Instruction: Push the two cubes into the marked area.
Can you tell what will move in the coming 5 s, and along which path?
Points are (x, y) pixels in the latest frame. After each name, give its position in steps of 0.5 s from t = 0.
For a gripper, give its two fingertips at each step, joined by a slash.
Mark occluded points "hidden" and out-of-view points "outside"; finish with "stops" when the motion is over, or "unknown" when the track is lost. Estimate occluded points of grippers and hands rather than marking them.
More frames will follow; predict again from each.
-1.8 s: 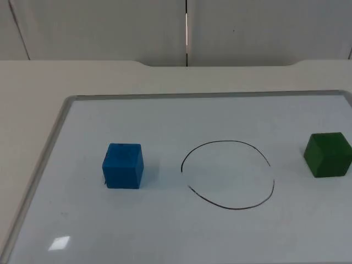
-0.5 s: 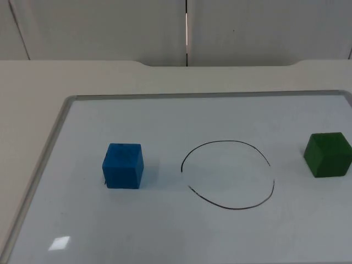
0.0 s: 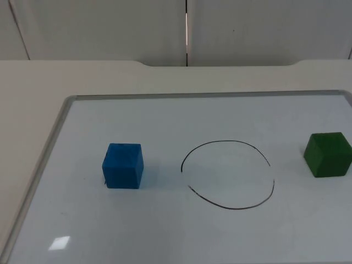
blue cube: (123, 166) (123, 166) (123, 166) (123, 166) (123, 166) (128, 166) (133, 166) (138, 166) (147, 166) (156, 164) (163, 163)
left gripper: outside (47, 97)/(63, 139) (83, 113)/(78, 148) (113, 132)/(90, 160) (120, 140)/(96, 167) (134, 148)/(110, 174) (141, 150)/(116, 175) (148, 150)/(121, 172) (158, 150)/(130, 172) (166, 153)/(139, 175) (174, 149)/(146, 171)

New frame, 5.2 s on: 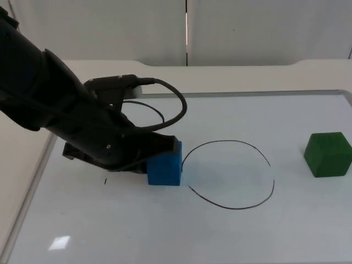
blue cube: (164, 163) (173, 163) (182, 164) (190, 164) (198, 165) (208, 166) (216, 167) stops
left gripper: (177, 147)/(148, 170) (185, 149)/(156, 171) (193, 150)/(164, 171) (202, 151)/(172, 172) (212, 153)/(180, 173) (223, 155)/(189, 174) (231, 153)/(197, 168) (211, 96)/(182, 114) (180, 26)/(159, 51) outside outside

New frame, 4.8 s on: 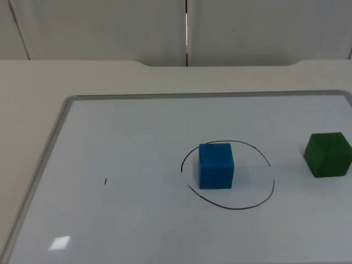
right gripper: outside outside outside outside outside outside outside outside (325, 126)/(351, 157) (318, 128)/(348, 159) (311, 125)/(341, 158)

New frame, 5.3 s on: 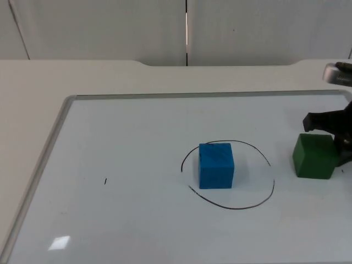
green cube: (316, 156) (308, 157) (297, 157) (283, 158) (265, 160) (257, 162) (250, 164) stops
right gripper: (306, 125)/(335, 159) (298, 126)/(327, 160) (288, 126)/(317, 159) (274, 126)/(304, 157) (256, 130)/(285, 158) (249, 132)/(277, 159) (248, 131)/(275, 155) (272, 108)/(295, 127) outside outside outside

